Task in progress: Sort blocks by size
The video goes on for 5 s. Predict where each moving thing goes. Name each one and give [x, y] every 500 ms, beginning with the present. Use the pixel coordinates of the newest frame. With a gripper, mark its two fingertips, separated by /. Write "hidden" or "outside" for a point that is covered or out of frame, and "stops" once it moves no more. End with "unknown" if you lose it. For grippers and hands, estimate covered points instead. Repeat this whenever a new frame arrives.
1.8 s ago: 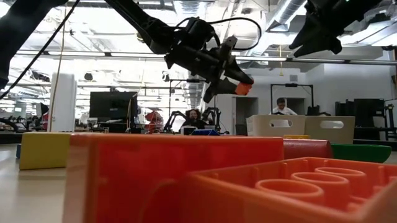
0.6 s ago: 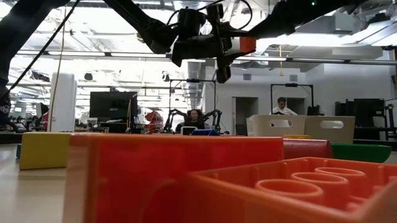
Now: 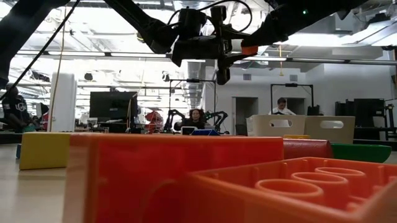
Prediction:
small orange block: [249, 47] [269, 60] [288, 72] [321, 95] hidden hidden hidden hidden hidden hidden hidden
robot's left gripper: [257, 49]/[257, 38] [256, 53]/[256, 38] [244, 67]/[246, 52] [219, 90]/[225, 83] [193, 93]/[197, 87] [191, 95]/[189, 89] [202, 109]/[199, 104] [199, 123]/[193, 123] [204, 135]/[196, 136] [197, 144]/[192, 145] [194, 145]/[194, 145]
robot's right gripper: [242, 46]/[242, 48] [248, 57]/[248, 57] [281, 78]/[283, 78] [314, 105]/[320, 104] [304, 109]/[313, 110] [282, 85]/[288, 89] [272, 58]/[277, 64] [272, 58]/[278, 64] [271, 57]/[278, 64] [272, 58]/[278, 65] [273, 60]/[280, 67]

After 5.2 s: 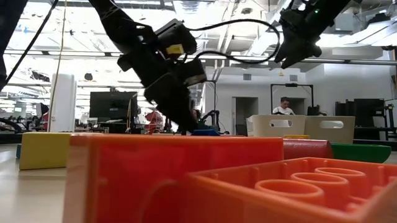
small green block: [200, 129] [235, 97] [255, 55] [256, 43] [258, 31] [260, 24] [264, 42] [285, 82] hidden hidden hidden
robot's left gripper: [201, 138]/[201, 138] [232, 100]/[232, 100] [254, 59]/[254, 58] [258, 37]/[258, 37] [259, 26]/[259, 25] [259, 27]/[259, 26] [254, 47]/[256, 40] [230, 75]/[236, 64] [201, 83]/[206, 75] [162, 94]/[164, 85] [124, 94]/[124, 83]
robot's right gripper: [276, 62]/[282, 69] [282, 65]/[289, 73] [263, 23]/[264, 39] [253, 11]/[252, 29] [253, 10]/[252, 28] [253, 15]/[252, 25] [254, 28]/[254, 35] [282, 90]/[287, 93] [298, 114]/[305, 116] [298, 112]/[308, 114] [301, 98]/[312, 101]

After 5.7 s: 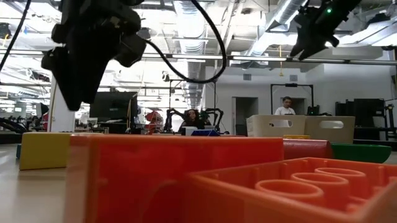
long red block: hidden hidden hidden [123, 121] [183, 116] [219, 104] [255, 92] [259, 101] hidden hidden hidden
robot's left gripper: [74, 110]/[85, 104] [76, 136]/[84, 135] [74, 149]/[74, 149] [128, 121]/[128, 121] [188, 118]/[188, 118] [239, 104]/[239, 103] [264, 85]/[264, 85] [263, 97]/[265, 95] [250, 89]/[256, 83] [235, 56]/[240, 50] [230, 60]/[235, 55]
robot's right gripper: [290, 57]/[299, 60] [287, 56]/[295, 60] [287, 56]/[295, 59] [284, 56]/[293, 60] [276, 55]/[285, 61] [294, 46]/[306, 52] [291, 44]/[304, 51] [283, 45]/[296, 53] [286, 41]/[297, 48] [293, 53]/[293, 63] [303, 80]/[296, 91]

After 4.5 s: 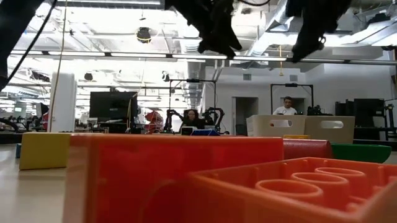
small yellow block: [297, 142] [297, 142] [297, 142] [297, 142] [296, 142] [295, 141] [285, 120] [307, 98] hidden hidden hidden
robot's left gripper: [235, 56]/[240, 50] [230, 60]/[235, 55] [181, 72]/[188, 66] [129, 67]/[138, 63] [123, 63]/[132, 58] [122, 63]/[132, 58] [133, 54]/[142, 50] [144, 61]/[152, 57] [182, 72]/[185, 61] [210, 79]/[212, 65] [228, 119]/[232, 105]
robot's right gripper: [293, 53]/[293, 63] [303, 80]/[296, 91] [300, 90]/[291, 101] [292, 117]/[283, 125] [294, 145]/[286, 149] [295, 154]/[292, 155] [281, 126]/[281, 127] [302, 103]/[306, 102] [308, 106]/[317, 106] [302, 83]/[310, 85] [303, 61]/[311, 66]

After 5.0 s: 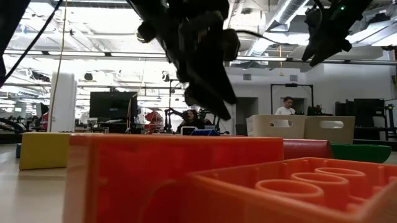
long red block: hidden hidden hidden [236, 114] [253, 93] [264, 107] [270, 122] [272, 128] stops
robot's left gripper: [228, 119]/[232, 105] [220, 141]/[219, 141] [213, 154]/[213, 156] [227, 123]/[232, 120] [251, 96]/[256, 91] [261, 113]/[267, 109] [259, 106]/[267, 100] [255, 115]/[262, 110] [222, 123]/[235, 122] [224, 137]/[248, 134] [221, 151]/[247, 147]
robot's right gripper: [303, 61]/[311, 66] [302, 58]/[309, 64] [302, 58]/[309, 64] [302, 57]/[310, 63] [300, 55]/[309, 63] [299, 52]/[310, 61] [302, 54]/[313, 61] [309, 58]/[318, 63] [307, 55]/[316, 60] [305, 54]/[314, 59] [304, 50]/[312, 57]

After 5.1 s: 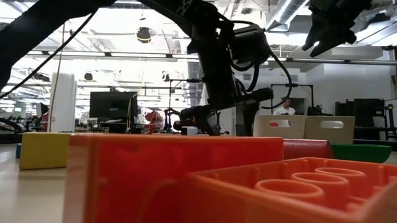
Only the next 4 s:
small red block: hidden hidden hidden [263, 89] [276, 33] [280, 18] [281, 7] [285, 9] [288, 12]
robot's left gripper: [222, 150]/[248, 146] [221, 151]/[236, 150] [227, 125]/[235, 123] [260, 92]/[265, 85] [276, 37]/[277, 27] [281, 20]/[281, 9] [284, 8]/outside [285, 9]/outside [280, 25]/[280, 6]
robot's right gripper: [303, 50]/[311, 57] [302, 49]/[310, 56] [303, 50]/[312, 57] [305, 37]/[309, 47] [288, 15]/[285, 23] [278, 15]/[274, 23] [274, 9]/[271, 16] [267, 13]/[264, 16] [273, 29]/[272, 31]

